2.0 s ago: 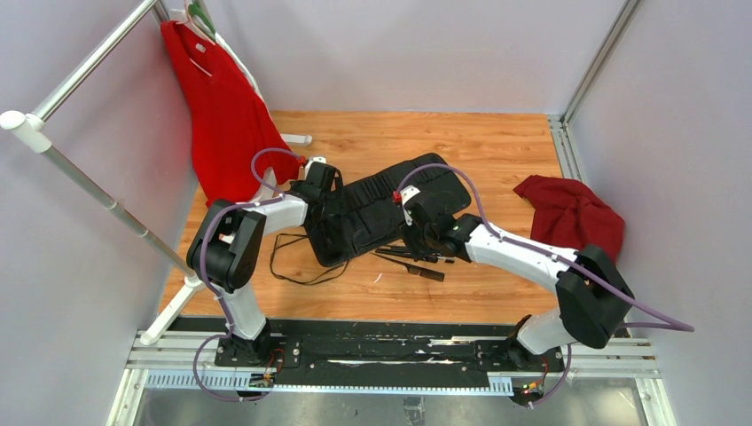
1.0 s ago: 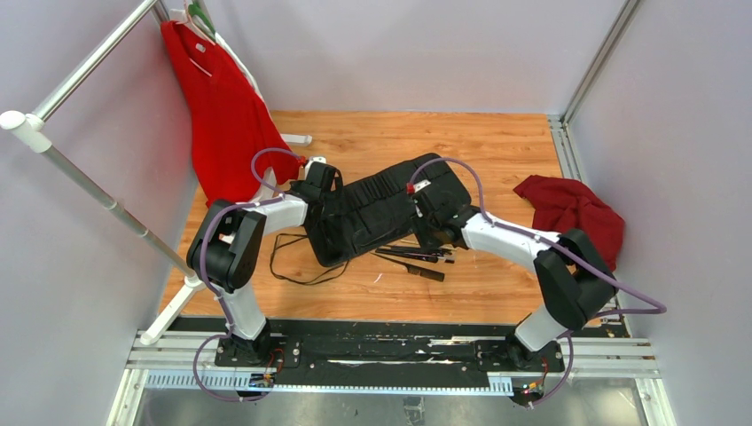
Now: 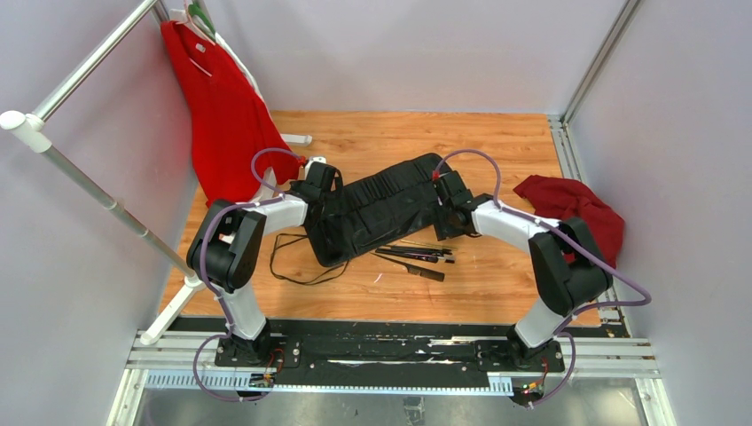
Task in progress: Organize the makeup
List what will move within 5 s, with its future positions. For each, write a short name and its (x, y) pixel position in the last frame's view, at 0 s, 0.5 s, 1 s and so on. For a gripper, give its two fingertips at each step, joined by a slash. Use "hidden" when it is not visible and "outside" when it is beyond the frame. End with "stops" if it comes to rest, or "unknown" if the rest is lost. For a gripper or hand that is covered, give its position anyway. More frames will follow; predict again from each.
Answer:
black tail comb: (417, 269) (417, 269) (416, 271) (413, 276) (410, 282) stops
black makeup brush: (408, 255) (407, 256) (406, 259) (405, 264) (403, 267) stops
pink makeup brush: (429, 258) (429, 260) (427, 265) (424, 274) (420, 280) stops
thin black makeup brush: (417, 251) (417, 254) (416, 258) (414, 265) (411, 269) stops
thin black makeup brush: (419, 248) (419, 251) (419, 255) (416, 261) (414, 265) stops
thin gold makeup brush: (425, 245) (426, 248) (425, 252) (420, 259) (417, 264) stops
robot's right gripper: (442, 234)/(459, 230) (448, 245)/(465, 241) (446, 253)/(463, 249) (436, 264)/(454, 259) (428, 268)/(445, 262) (428, 265)/(445, 258) (418, 249)/(435, 241) (409, 244)/(425, 236) (408, 236)/(424, 229) (404, 227)/(420, 221) (407, 224)/(424, 217)

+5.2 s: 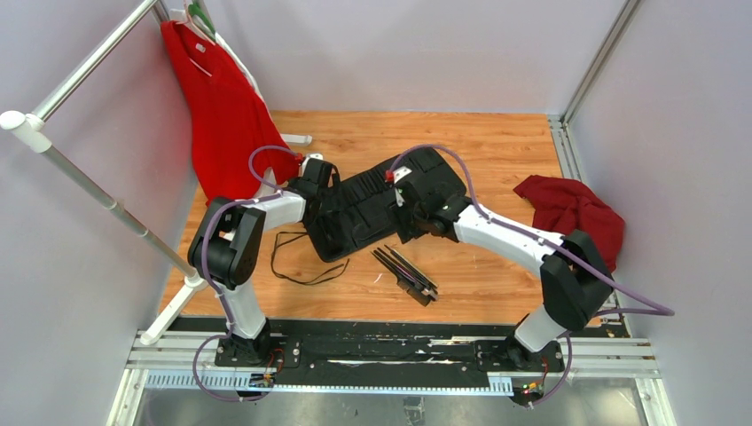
robot's right gripper: (399, 233)/(415, 225) (395, 258)/(408, 249) (395, 270)/(403, 264) (390, 278)/(399, 270) (390, 279)/(399, 271) (392, 272)/(403, 263) (396, 264)/(407, 256) (400, 265)/(406, 261) (403, 267)/(409, 263) stops

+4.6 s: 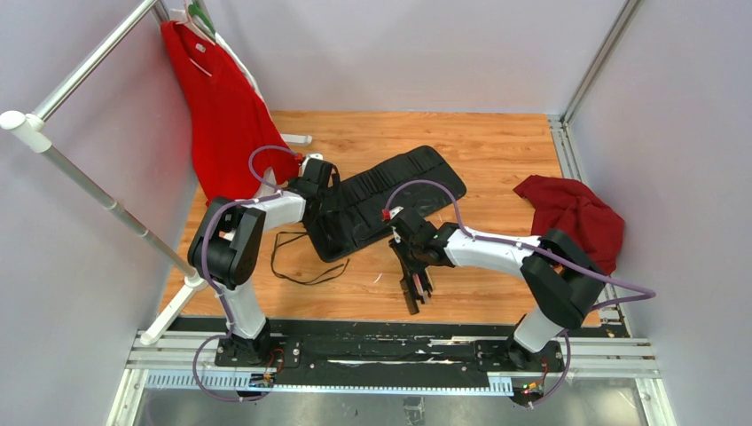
black makeup brush: (409, 268) (409, 268) (409, 269) (412, 269) (405, 256) (385, 220) (381, 214) stops
robot's right gripper: (406, 269)/(410, 266) (405, 268)/(410, 265) (406, 268)/(411, 265) (408, 270)/(412, 268) (412, 267)/(414, 266) (381, 216)/(383, 215) (375, 216)/(377, 216) stops

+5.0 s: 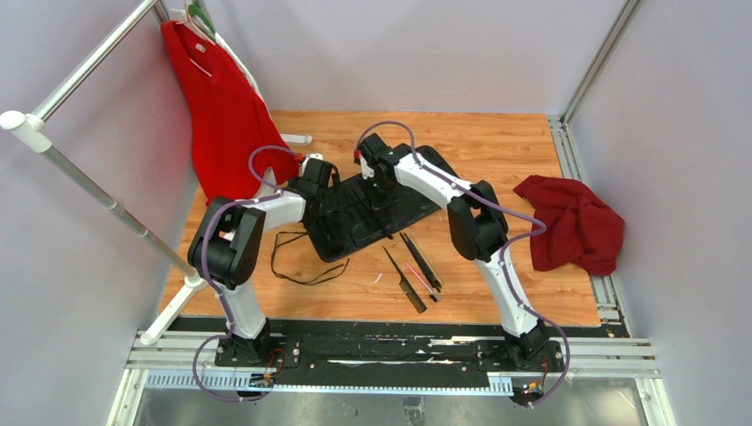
robot's left gripper: (306, 207)/(335, 203) (306, 207)/(335, 203) (306, 207)/(335, 203) (306, 207)/(335, 203) (306, 207)/(335, 203) (306, 207)/(335, 203) (304, 203)/(334, 199) (307, 176)/(337, 170) (313, 173)/(343, 169) (314, 167)/(344, 163) (317, 165)/(347, 162)
robot's right gripper: (374, 218)/(376, 217) (370, 213)/(371, 212) (366, 208)/(367, 207) (361, 201)/(363, 200) (367, 203)/(375, 200) (380, 191)/(392, 187) (397, 201)/(413, 195) (411, 198)/(428, 192) (395, 184)/(411, 178) (391, 190)/(406, 184) (393, 198)/(409, 193)

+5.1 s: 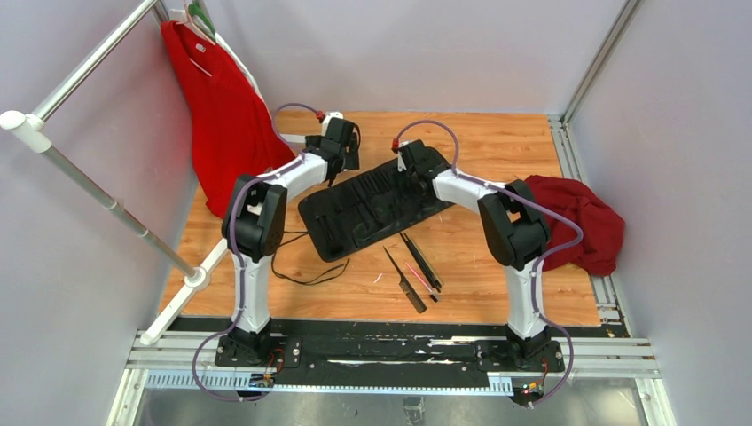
black makeup brush roll: (380, 202) (382, 206) (383, 207) (385, 212) stops
robot's left gripper: (319, 164)/(348, 161) (329, 168)/(358, 167) (331, 174)/(359, 174) (332, 179)/(361, 179) (329, 188)/(358, 187) stops
robot's right gripper: (395, 201)/(411, 196) (400, 207)/(415, 202) (400, 207)/(415, 202) (402, 210)/(418, 206) (404, 213)/(420, 208) (407, 215)/(423, 210) (406, 195)/(422, 189) (414, 220)/(431, 212) (431, 259)/(444, 253) (431, 263)/(441, 258) (429, 266)/(439, 261)

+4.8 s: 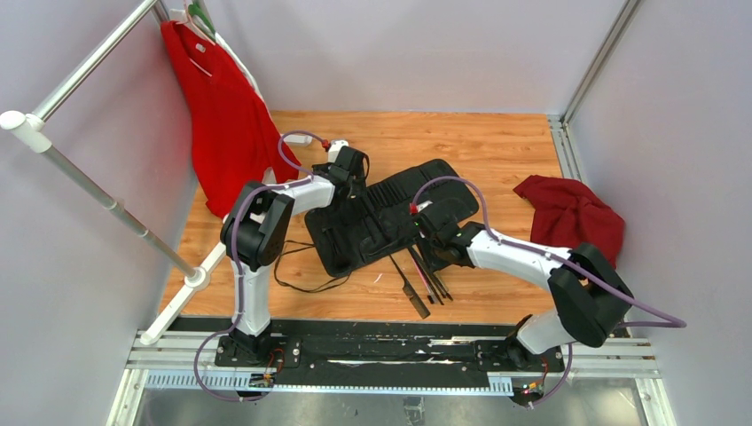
thin gold makeup brush: (432, 267) (432, 267) (432, 268) (432, 268) (434, 268) (434, 268) (437, 266) (441, 261) (443, 249) (427, 230) (407, 232)
robot's right gripper: (429, 265)/(439, 260) (428, 266)/(438, 261) (430, 267)/(439, 262) (432, 266)/(440, 262) (433, 263)/(442, 259) (435, 265)/(444, 261) (437, 265)/(446, 261) (438, 263)/(439, 263) (449, 259)/(450, 258) (415, 219)/(416, 219) (399, 228)/(399, 227)

